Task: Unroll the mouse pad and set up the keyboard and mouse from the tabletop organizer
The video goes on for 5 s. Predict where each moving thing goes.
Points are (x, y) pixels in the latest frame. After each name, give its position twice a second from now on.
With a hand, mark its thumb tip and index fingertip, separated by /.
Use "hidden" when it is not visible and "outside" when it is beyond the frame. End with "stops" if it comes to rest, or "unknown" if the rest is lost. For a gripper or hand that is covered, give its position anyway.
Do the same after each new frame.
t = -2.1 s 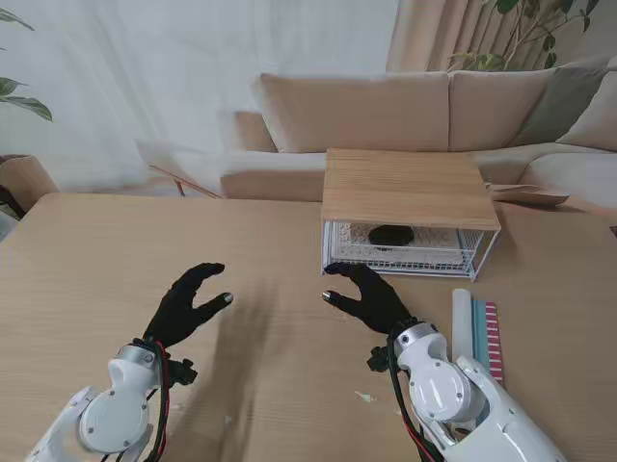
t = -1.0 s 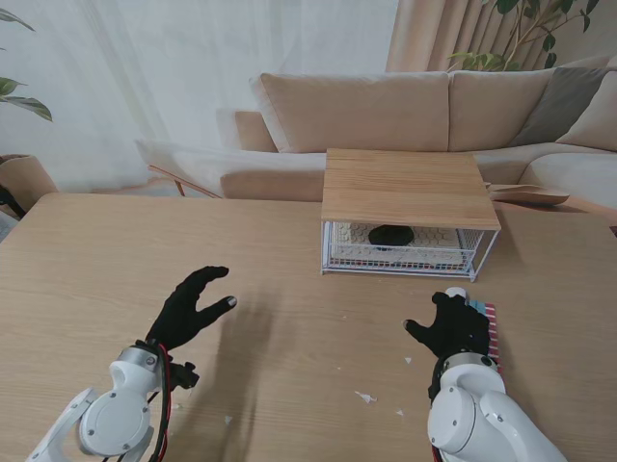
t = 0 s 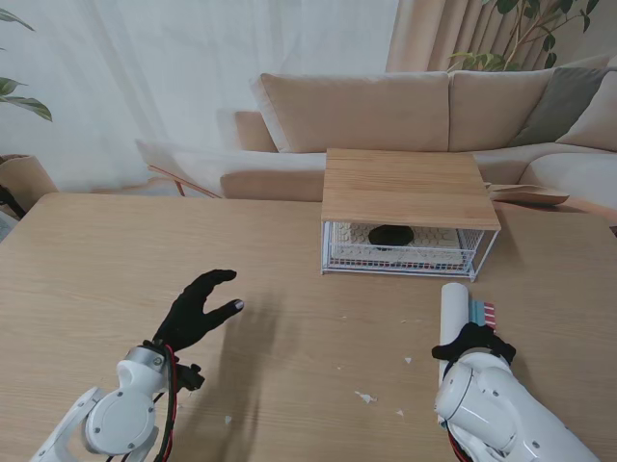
blue striped mouse pad: (470, 352) (460, 352) (453, 348) (425, 337) (377, 313) (334, 304) (302, 297) (287, 296) (282, 300) (276, 305) (268, 311)
left robot hand: (242, 304)/(235, 273) (241, 304)/(234, 273) (239, 304)/(232, 274) (239, 303)/(232, 278) (250, 304)/(246, 290) (274, 304)/(265, 287) (276, 293)/(258, 277) (266, 280)/(242, 271) (262, 276)/(240, 269) (257, 276)/(237, 268) (253, 276)/(234, 264)
right robot hand: (434, 352)/(464, 333) (430, 359)/(453, 335) (429, 355)/(444, 327) (413, 339)/(421, 305) (370, 314)/(375, 277) (330, 307)/(332, 270) (308, 307)/(303, 272) (298, 311)/(287, 278) (290, 320)/(278, 287) (285, 325)/(279, 288) (294, 317)/(298, 280)

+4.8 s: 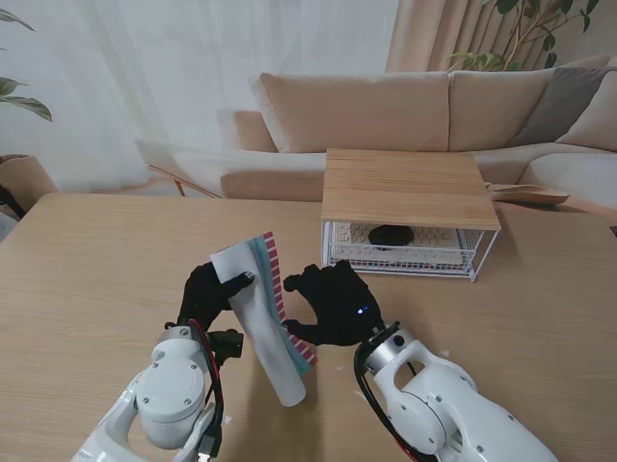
blue striped mouse pad: (267, 312) (271, 311) (277, 313) (282, 313) (308, 326) (331, 343) (330, 360) (322, 369) (325, 368) (339, 362) (333, 362)
left robot hand: (252, 276)/(233, 265) (255, 275)/(235, 262) (259, 277)/(240, 262) (264, 278)/(245, 265) (286, 291)/(266, 279) (308, 302)/(290, 286) (313, 319)/(311, 286) (309, 345)/(318, 315) (298, 355)/(309, 336) (277, 339)/(291, 325) (282, 334)/(296, 322)
right robot hand: (285, 323)/(285, 284) (310, 305)/(320, 273) (297, 299)/(307, 274) (292, 298)/(304, 275) (313, 308)/(322, 284) (337, 321)/(344, 297) (345, 327)/(353, 306) (350, 325)/(359, 306) (364, 322)/(374, 303) (389, 317)/(401, 299) (394, 317)/(407, 299)

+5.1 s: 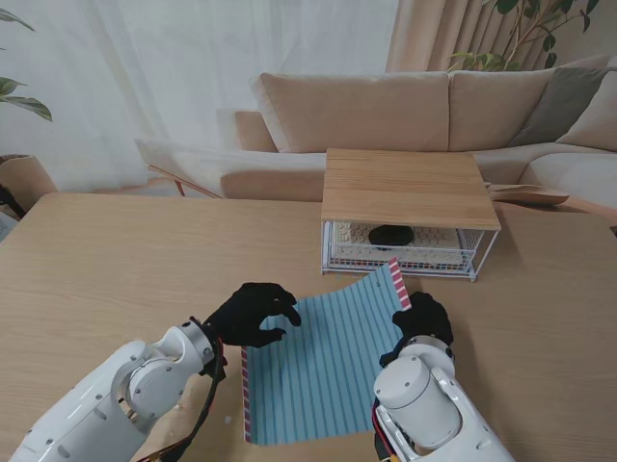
blue striped mouse pad: (332, 362) (329, 363) (326, 353) (352, 351) (408, 350) (446, 352) (469, 352) (472, 354) stops
left robot hand: (283, 334)/(298, 322) (255, 373)/(278, 355) (228, 337)/(246, 314) (241, 305)/(242, 273) (245, 303)/(241, 269) (246, 302)/(242, 269) (246, 303)/(243, 271) (246, 304)/(243, 271) (247, 304)/(244, 271) (244, 302)/(240, 268) (238, 295)/(233, 261)
right robot hand: (394, 318)/(407, 299) (394, 318)/(408, 299) (396, 320)/(409, 300) (419, 321)/(431, 295) (468, 332)/(485, 301) (502, 339)/(522, 306) (520, 338)/(543, 305) (506, 325)/(527, 289) (484, 309)/(501, 269) (422, 293)/(430, 250) (376, 279)/(380, 239)

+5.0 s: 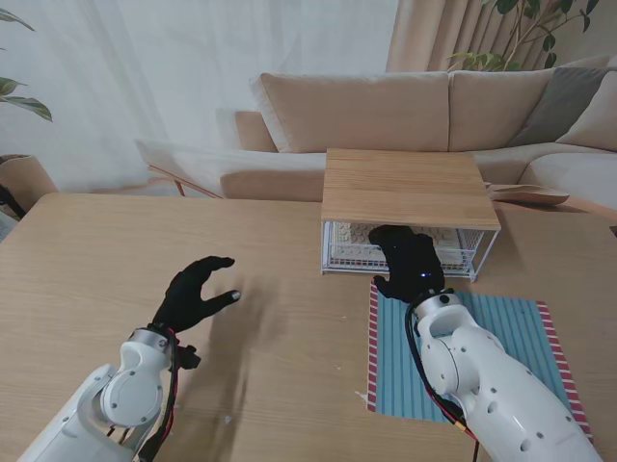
white wire drawer: (398, 230) (398, 230) (398, 230) (398, 230) (399, 234) (400, 244) (403, 254) (404, 264) (406, 273) (407, 278) (408, 283)
white keyboard: (397, 241) (397, 241) (397, 241) (397, 241) (397, 244) (398, 254) (399, 265) (399, 275) (400, 285) (401, 290) (402, 296)
black computer mouse: (391, 236) (391, 236) (391, 236) (391, 236) (391, 240) (391, 251) (392, 262) (393, 274) (393, 284) (394, 290) (395, 295)
right robot hand: (376, 279)/(380, 239) (376, 272)/(380, 239) (376, 266)/(380, 239) (376, 266)/(379, 242) (377, 269)/(379, 245) (377, 280)/(379, 258) (378, 291)/(379, 269) (380, 301)/(380, 281) (381, 311)/(381, 292) (382, 317)/(382, 298) (383, 323)/(383, 304)

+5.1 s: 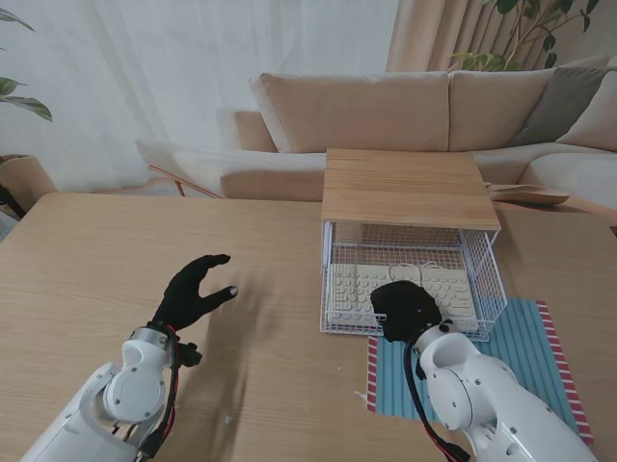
right robot hand: (384, 324)/(383, 305) (388, 329)/(386, 309) (387, 330)/(388, 304) (385, 320)/(384, 284) (390, 312)/(384, 273) (396, 304)/(385, 265) (401, 306)/(384, 273) (401, 309)/(380, 278) (401, 309)/(377, 281) (399, 305)/(375, 278) (397, 303)/(373, 275)

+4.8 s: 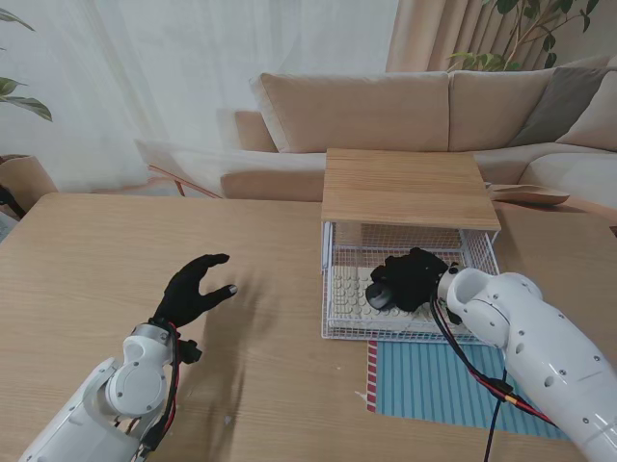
black computer mouse: (390, 293) (389, 289) (388, 282) (392, 280) (399, 268) (427, 259) (476, 263) (517, 276) (537, 291) (548, 308) (535, 330)
left robot hand: (235, 289)/(228, 257) (236, 289)/(228, 257) (236, 289)/(228, 257) (238, 290)/(231, 259) (238, 291)/(231, 260) (239, 291)/(231, 260) (241, 293)/(234, 261) (244, 295)/(237, 263) stops
right robot hand: (397, 304)/(373, 276) (395, 302)/(374, 272) (394, 297)/(376, 266) (398, 296)/(381, 262) (407, 285)/(388, 249) (435, 278)/(417, 237) (480, 286)/(467, 240) (520, 300)/(513, 252) (538, 315)/(537, 267) (546, 332)/(551, 285) (535, 353)/(541, 309)

